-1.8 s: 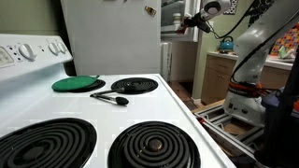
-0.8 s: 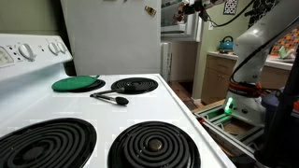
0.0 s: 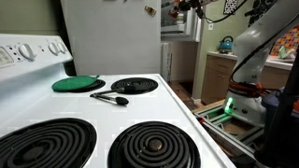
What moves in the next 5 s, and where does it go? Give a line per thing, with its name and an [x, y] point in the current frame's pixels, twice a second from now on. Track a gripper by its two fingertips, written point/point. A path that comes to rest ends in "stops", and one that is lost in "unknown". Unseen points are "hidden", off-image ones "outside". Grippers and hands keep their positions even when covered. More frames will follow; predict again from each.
small red-brown packaged item: [174, 10] [176, 3] hidden hidden hidden hidden hidden hidden [163, 1] [163, 6] [164, 10]
gripper: [176, 11]/[174, 10] [178, 1]/outside outside outside outside outside outside outside outside [163, 5]/[161, 4] [164, 12]/[162, 11]

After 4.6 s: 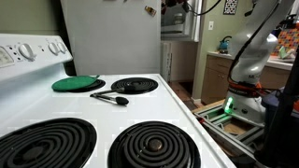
small red-brown packaged item: [164, 7] [165, 10] [168, 13] [166, 10] [163, 9] hidden hidden hidden hidden hidden hidden
gripper: [163, 8]/[161, 6] [165, 13]/[163, 12] [169, 15]/[167, 14] [168, 12]/[166, 11] [163, 10]/[161, 9] [159, 15]/[157, 14] [156, 19]/[154, 17] [155, 19]/[154, 17] [152, 24]/[151, 23] [151, 27]/[150, 26] [149, 29]/[148, 28]

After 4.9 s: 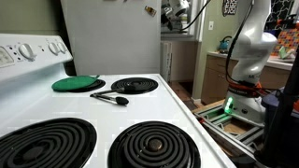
gripper: [149, 29]/[148, 28] [150, 28]/[148, 27] [152, 25]/[149, 24] [154, 25]/[152, 24] [156, 25]/[154, 23] [159, 25]/[157, 23] [165, 23]/[164, 22] [170, 21]/[169, 19] [179, 15]/[177, 14] [186, 12]/[185, 9] [190, 11]/[190, 7]

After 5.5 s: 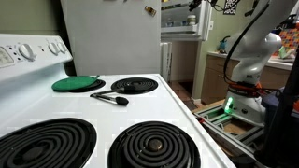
white freezer door: [185, 19] [185, 19] [185, 19] [185, 19] [184, 19] [184, 19] [184, 19] [181, 19] [177, 19] [173, 19] [169, 19]
gripper: [190, 11]/[190, 8] [198, 6]/[199, 2] [204, 4]/outside [211, 1]/outside outside [214, 1]/outside [211, 1]/outside [208, 1]/outside outside outside outside

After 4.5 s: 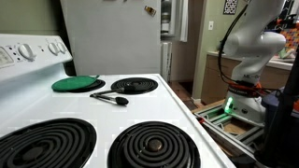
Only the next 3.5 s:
white freezer door: [172, 19] [169, 19] [167, 19] stops

